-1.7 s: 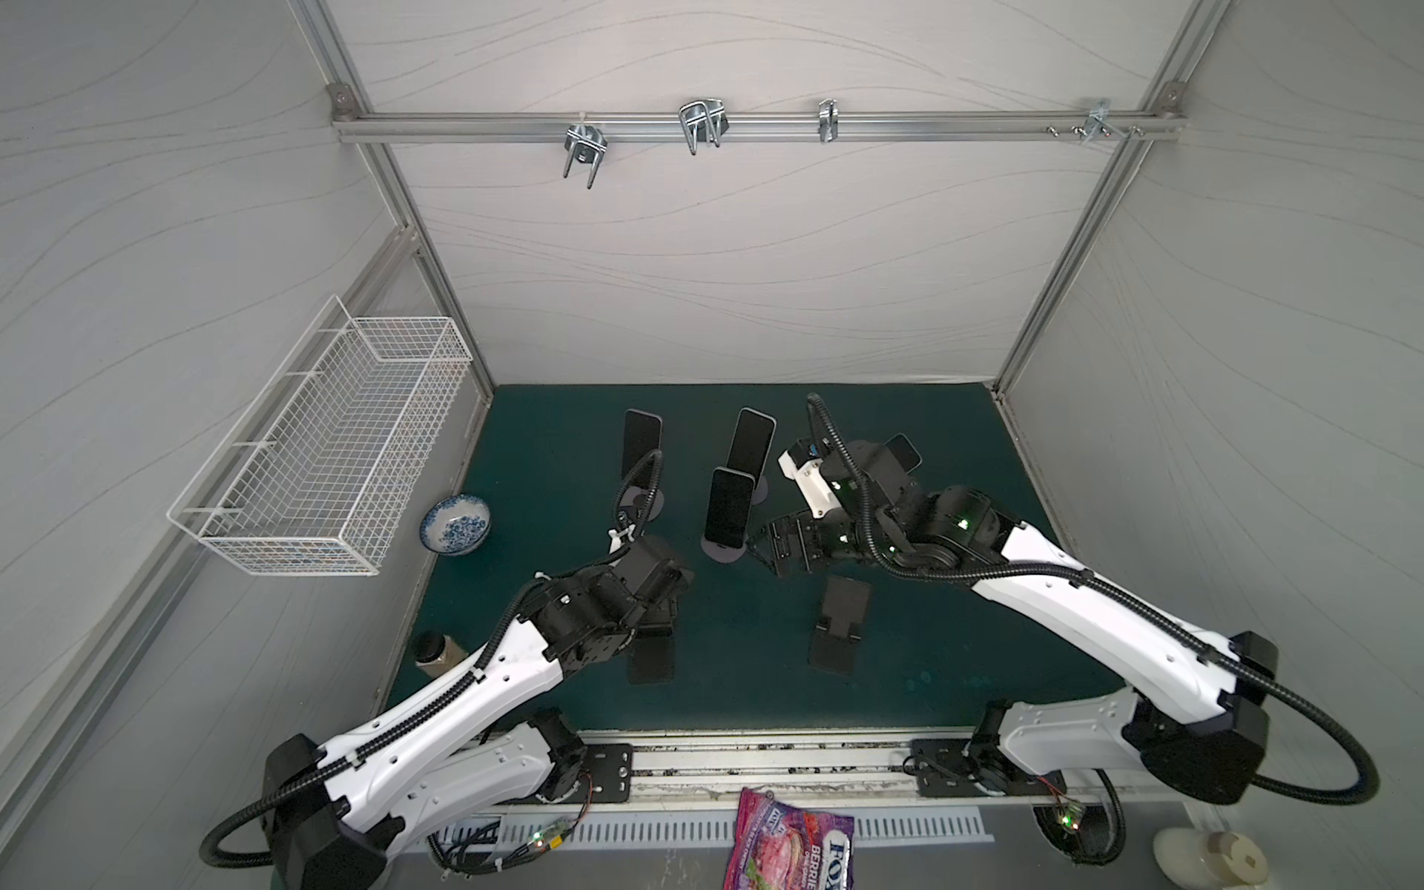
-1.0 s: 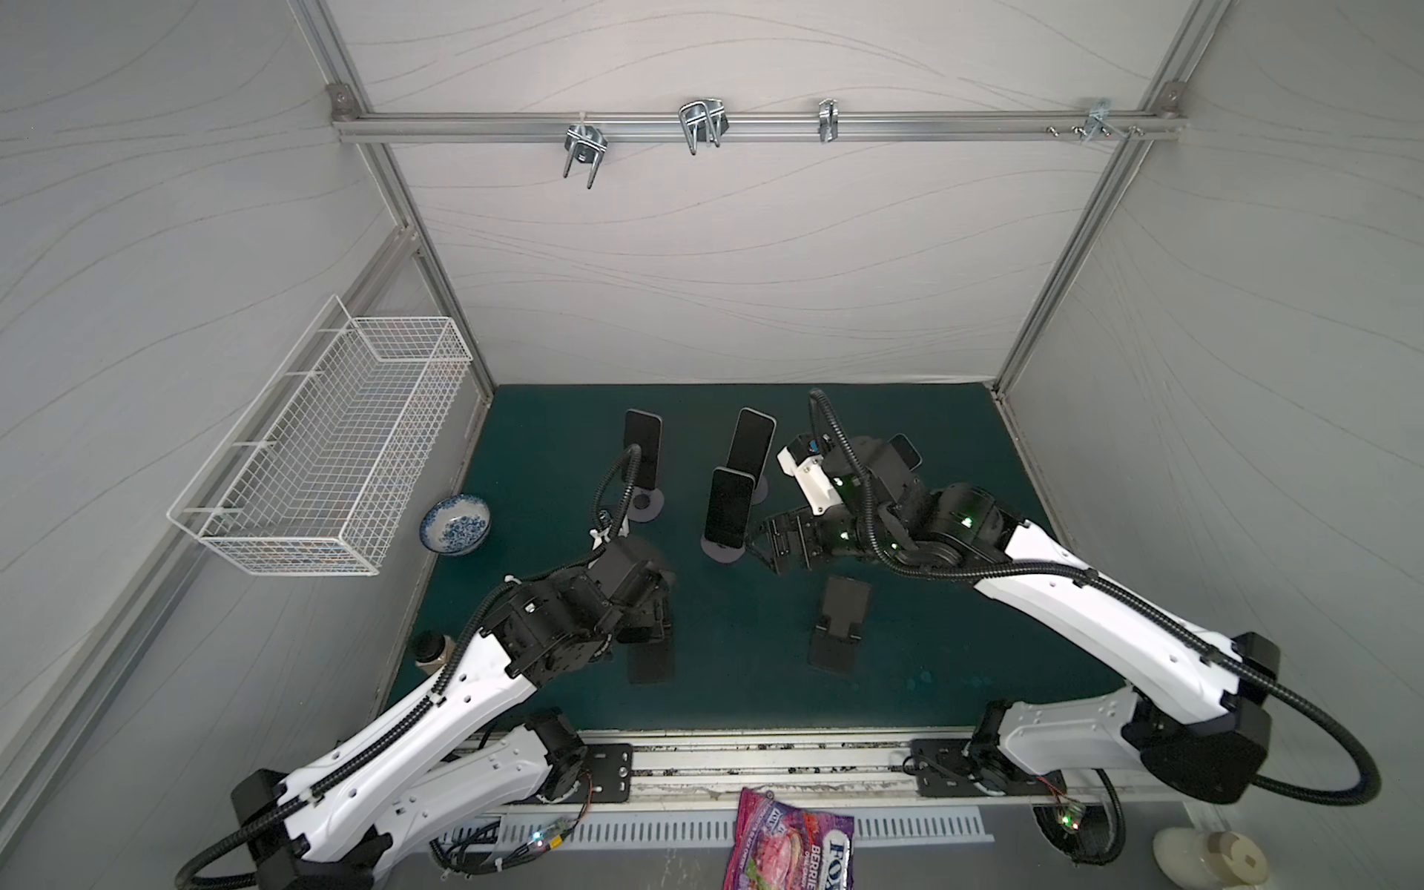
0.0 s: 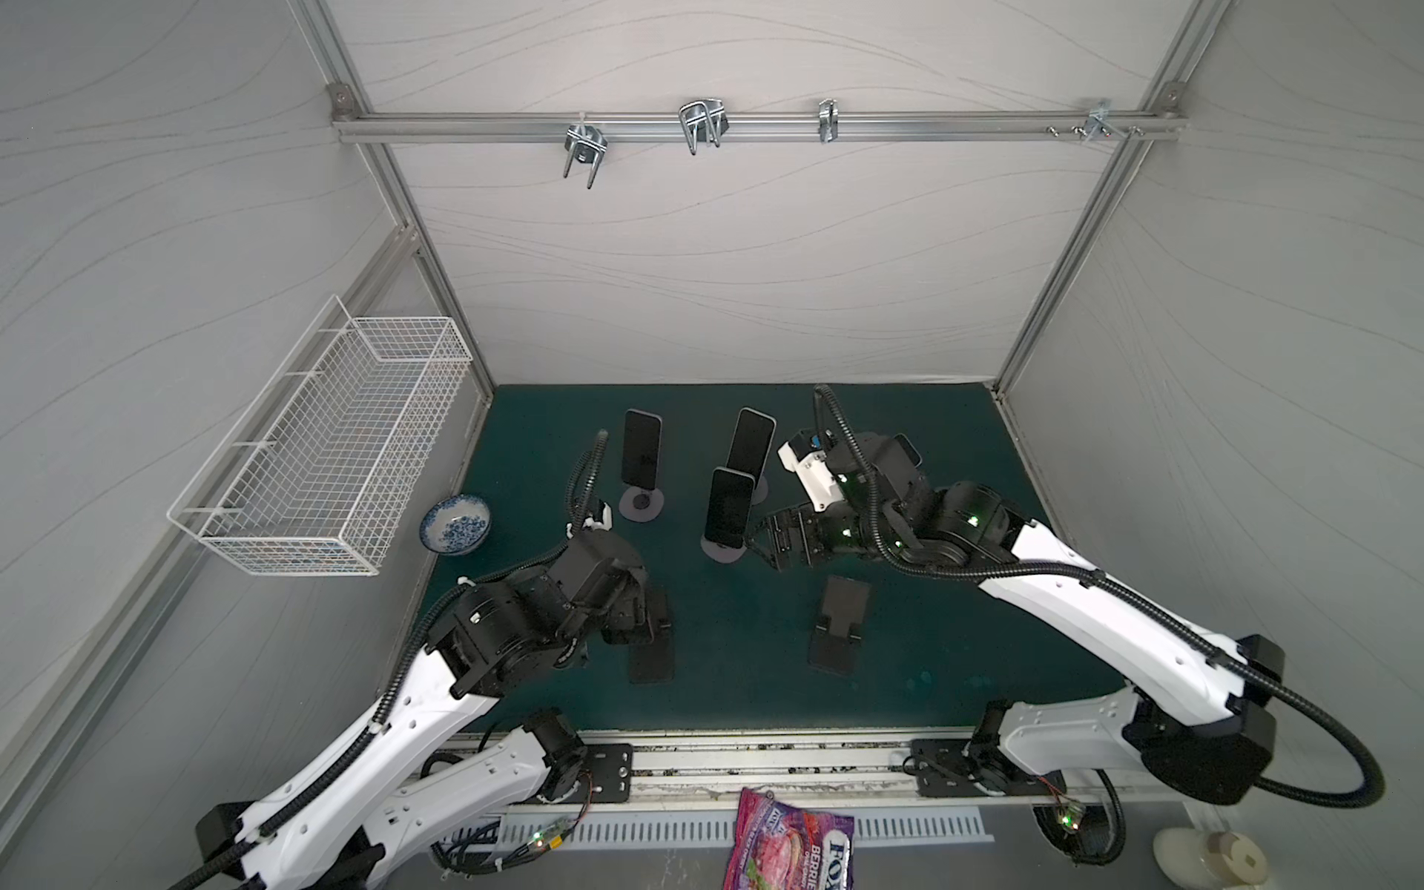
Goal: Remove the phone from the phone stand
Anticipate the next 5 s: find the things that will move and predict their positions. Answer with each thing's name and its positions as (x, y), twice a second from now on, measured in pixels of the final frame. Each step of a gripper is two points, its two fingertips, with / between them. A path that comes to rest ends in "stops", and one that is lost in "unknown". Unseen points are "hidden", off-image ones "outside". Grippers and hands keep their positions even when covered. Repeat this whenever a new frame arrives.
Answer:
black smartphone: (627, 607) (626, 589) (626, 568) (626, 550) (619, 547) (599, 542) (586, 542) (581, 547) stops
left gripper: (605, 605)/(650, 603) (605, 584)/(651, 585) (606, 559)/(653, 562) (605, 538)/(652, 541) (596, 536)/(643, 537) (576, 531)/(625, 528) (562, 528)/(613, 525) (556, 530)/(607, 527) (550, 534)/(599, 531) (549, 538)/(598, 534) (554, 527)/(603, 523)
right gripper: (748, 538)/(774, 567) (746, 537)/(774, 567) (743, 537)/(772, 567) (741, 540)/(770, 570) (752, 541)/(783, 573) (760, 543)/(793, 577) (753, 562)/(789, 595) (741, 590)/(781, 623) (724, 605)/(759, 636) (710, 608)/(740, 639) (690, 614)/(716, 643)

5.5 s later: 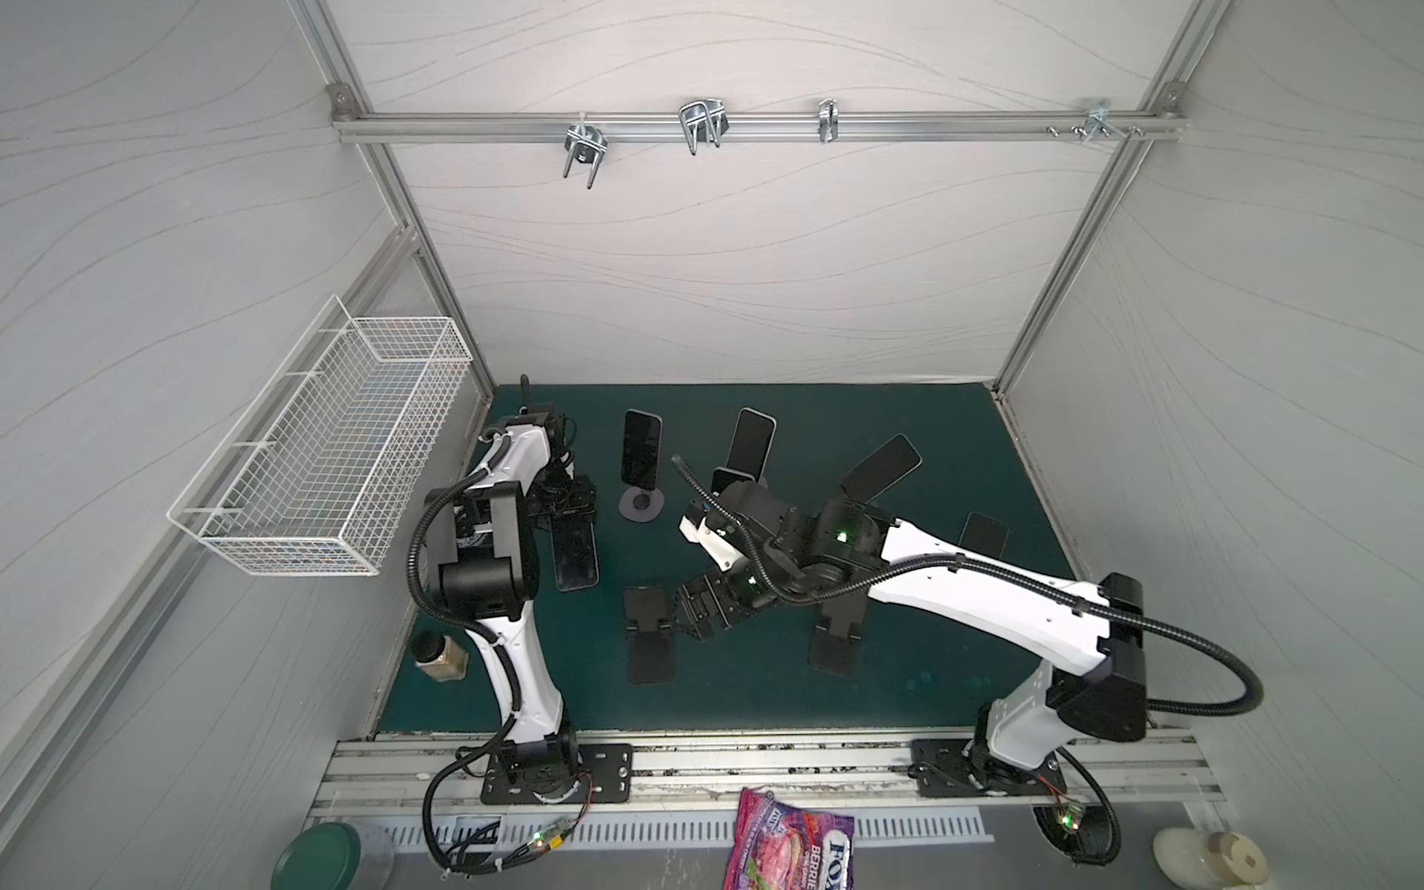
left gripper: (550, 525)/(596, 521) (546, 528)/(593, 524) (543, 532)/(590, 527) (542, 531)/(593, 526) (541, 528)/(596, 523) (541, 521)/(594, 517) (543, 511)/(591, 506) (549, 503)/(590, 496) (552, 500)/(588, 489) stops
right gripper: (672, 610)/(699, 639) (665, 607)/(692, 637) (659, 605)/(685, 636) (662, 605)/(689, 636) (665, 605)/(691, 636) (668, 604)/(695, 635) (673, 599)/(700, 631) (692, 575)/(721, 607) (735, 528)/(763, 563) (797, 504)/(824, 538) (813, 511)/(842, 545)

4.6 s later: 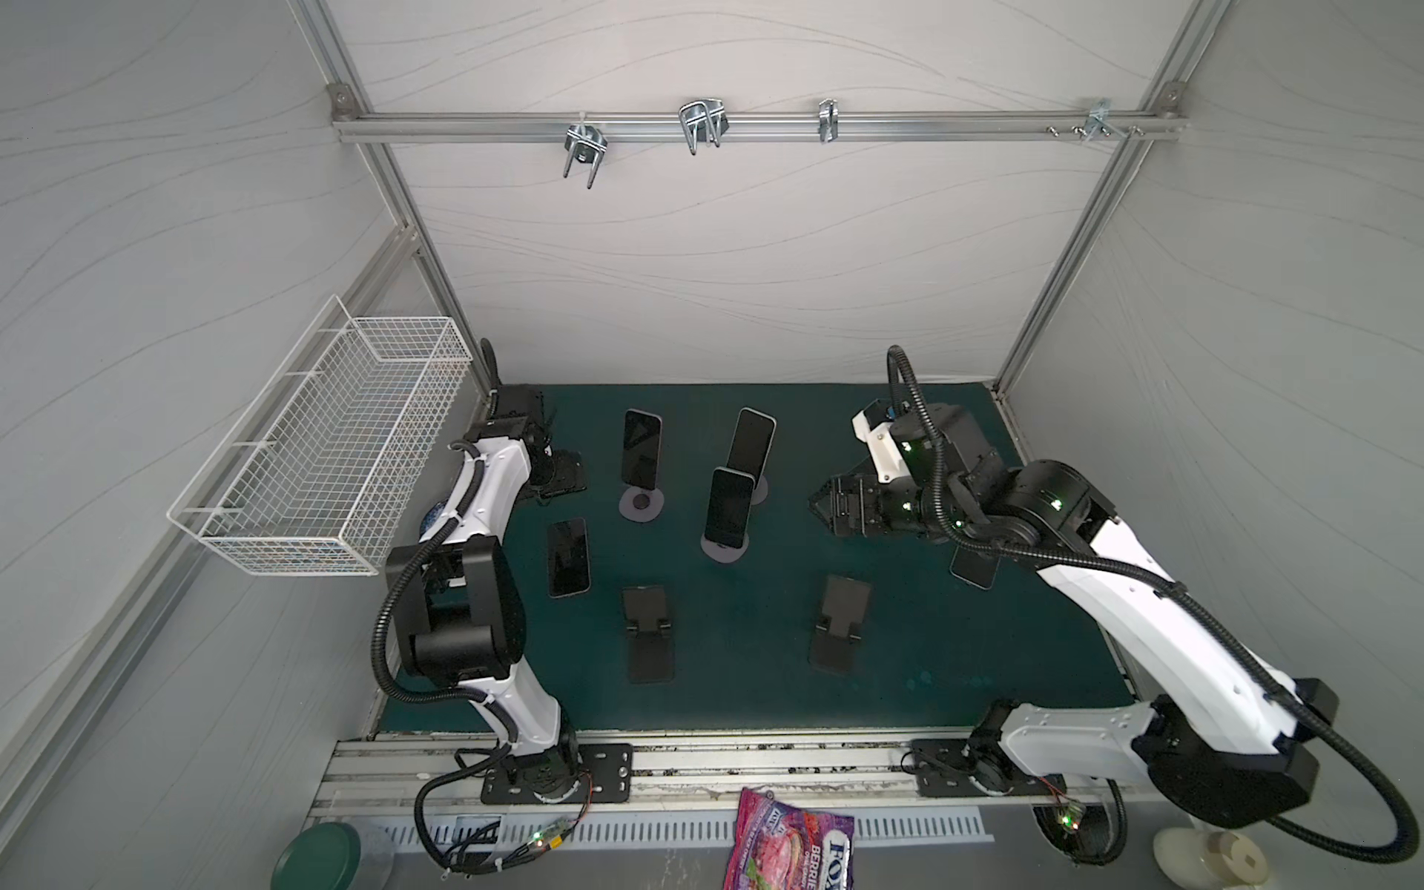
left gripper: (552, 494)/(585, 483) (552, 494)/(585, 481) (565, 483)/(598, 473) (594, 448)/(610, 463) (650, 445)/(645, 480) (715, 488)/(689, 525) (736, 513)/(689, 552) (734, 530)/(679, 574) (739, 541)/(681, 585) stops
right gripper: (810, 501)/(837, 534) (814, 514)/(843, 547) (824, 516)/(854, 549) (846, 516)/(874, 551) (865, 509)/(890, 543) (878, 494)/(904, 525) (894, 484)/(922, 513) (879, 467)/(919, 498) (872, 454)/(912, 489) stops

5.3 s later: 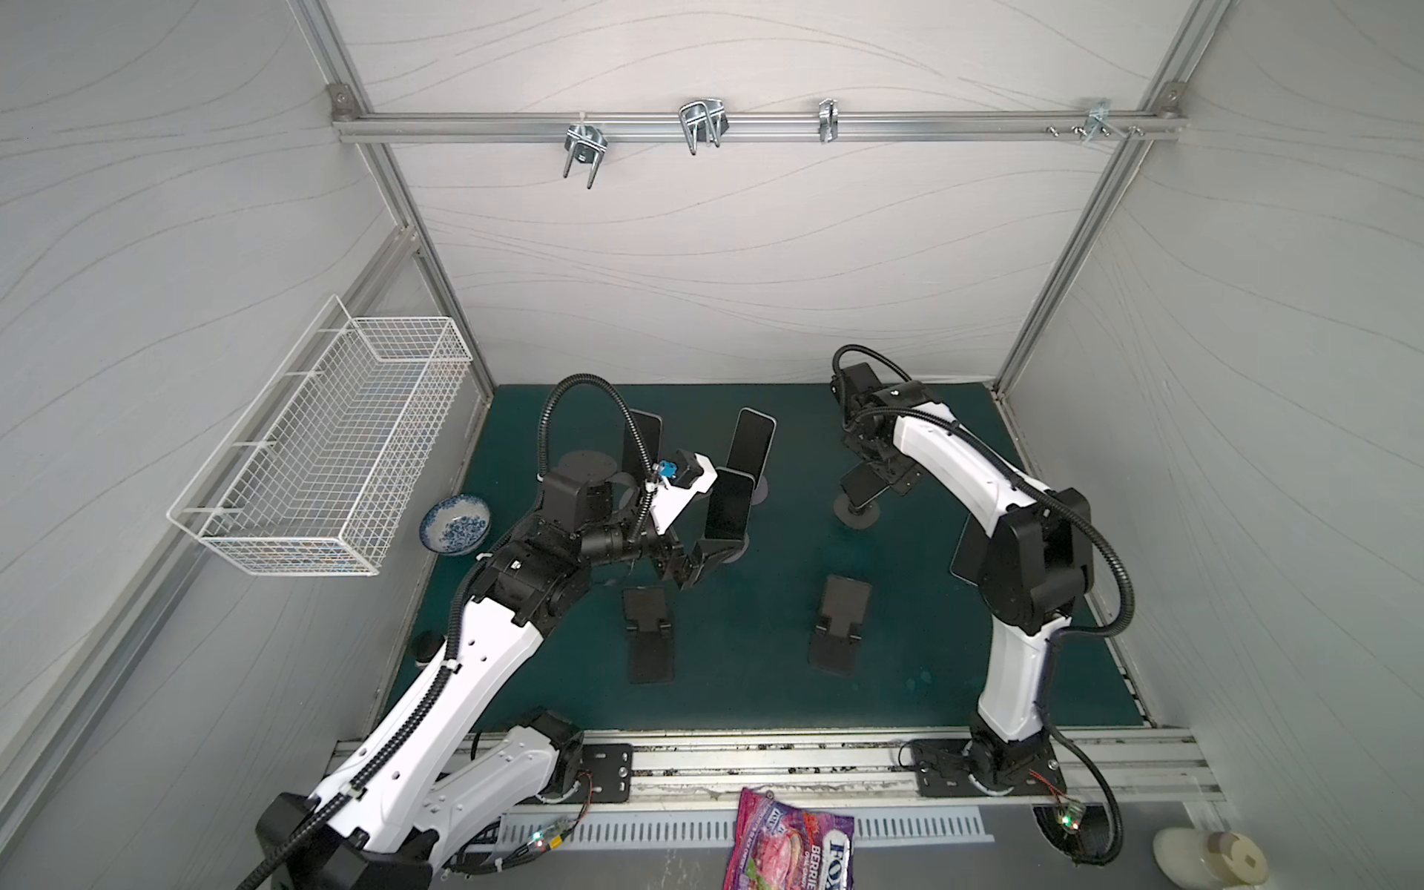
left gripper: (741, 545)/(685, 587) (741, 548)/(686, 588) (742, 552)/(688, 592) (746, 561)/(691, 601) (752, 572)/(694, 610) stops

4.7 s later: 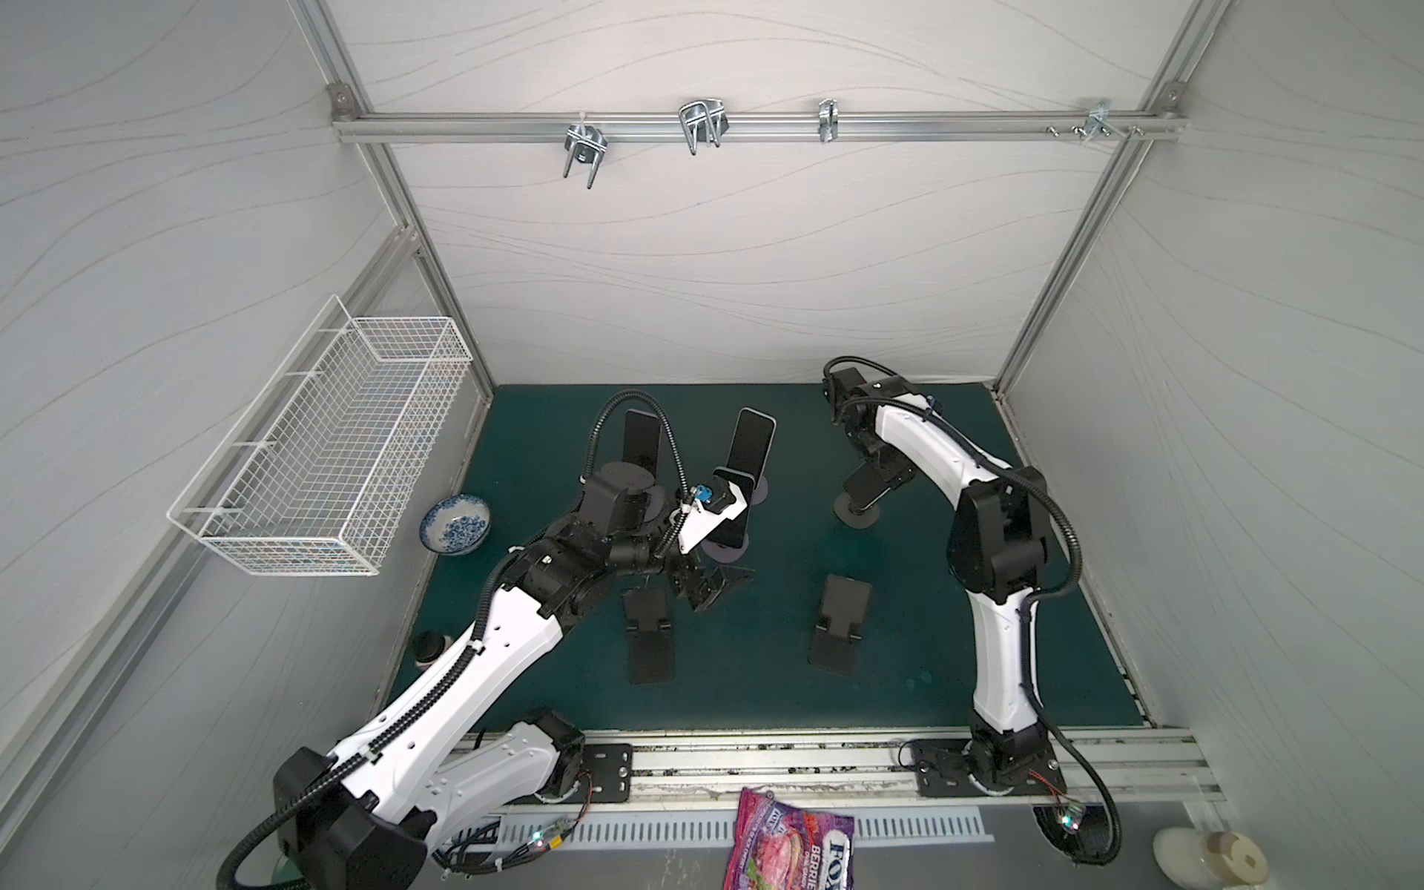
black smartphone: (881, 474) (883, 476) (883, 476) (884, 475) (887, 469) (891, 464) (901, 461) (923, 480) (947, 547) (938, 579) (927, 583)
left gripper: (754, 574)/(699, 610) (756, 576)/(699, 612) (756, 576)/(699, 613) (756, 576)/(699, 614) (758, 577)/(700, 614) (759, 578)/(701, 616) (764, 582)/(708, 618) (780, 587)/(722, 622) (801, 607)/(741, 639) (827, 612)/(770, 638) (834, 612)/(777, 636)
right gripper: (870, 454)/(901, 485) (872, 456)/(903, 487) (872, 456)/(903, 487) (873, 455)/(904, 486) (876, 449)/(907, 481) (881, 443)/(914, 474) (892, 439)/(927, 468) (910, 453)/(951, 480) (934, 518)/(978, 542) (923, 548)/(969, 565) (914, 554)/(959, 567)

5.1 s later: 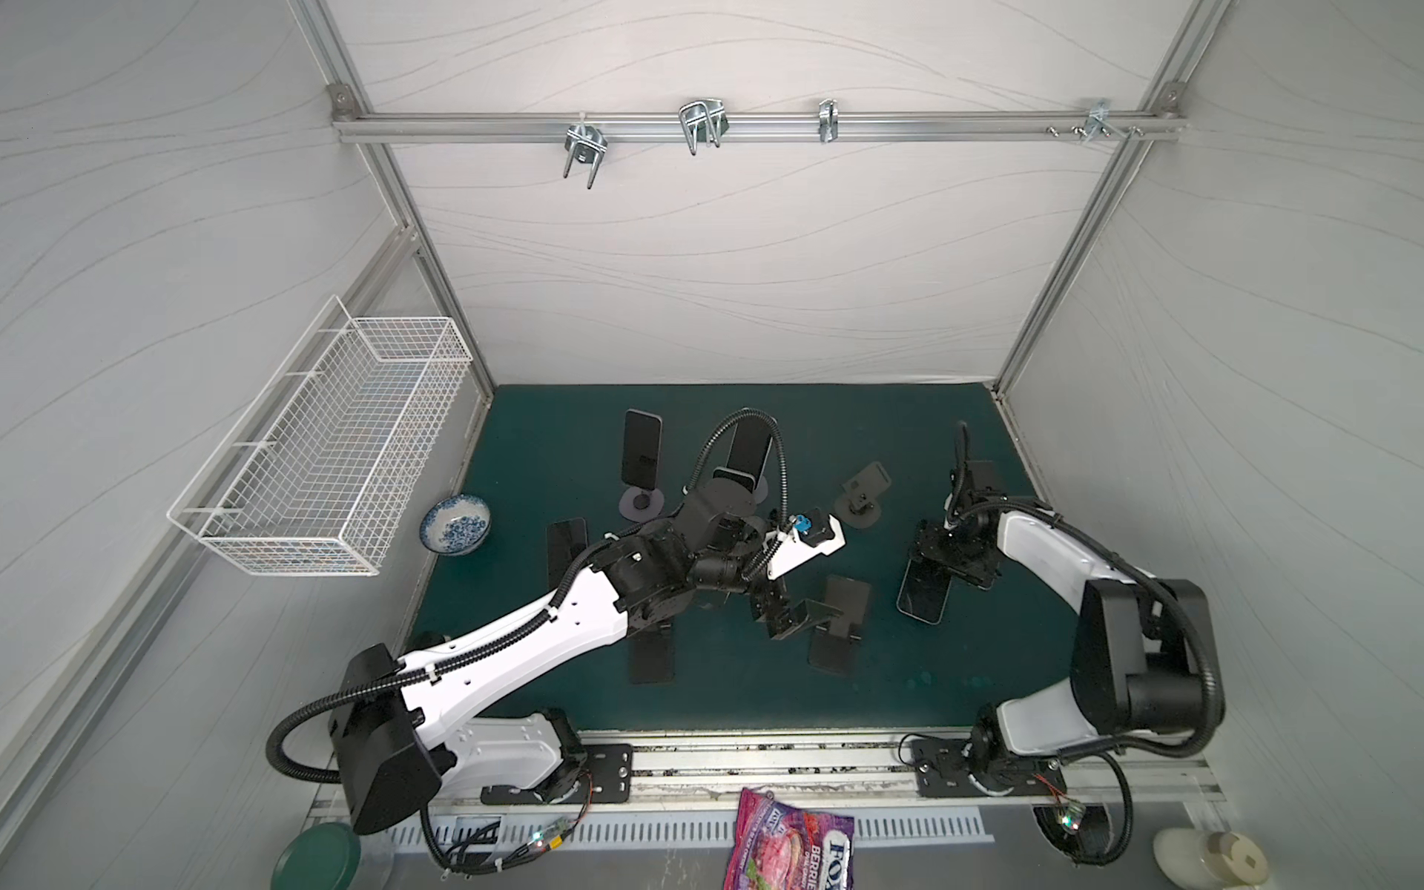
black smartphone: (926, 583) (920, 561) (913, 551) stops
gray round-base phone stand: (861, 494) (861, 494) (861, 494) (861, 494) (861, 494) (861, 494) (861, 494) (861, 494) (865, 492) (878, 486) (913, 471)
right gripper: (912, 554)/(957, 567) (905, 534)/(949, 543) (897, 522)/(940, 528) (910, 498)/(944, 508) (903, 466)/(926, 480) (886, 457)/(906, 471) (874, 463)/(894, 478) (869, 466)/(887, 479) (877, 466)/(888, 475) (895, 460)/(904, 468) (936, 449)/(943, 458)

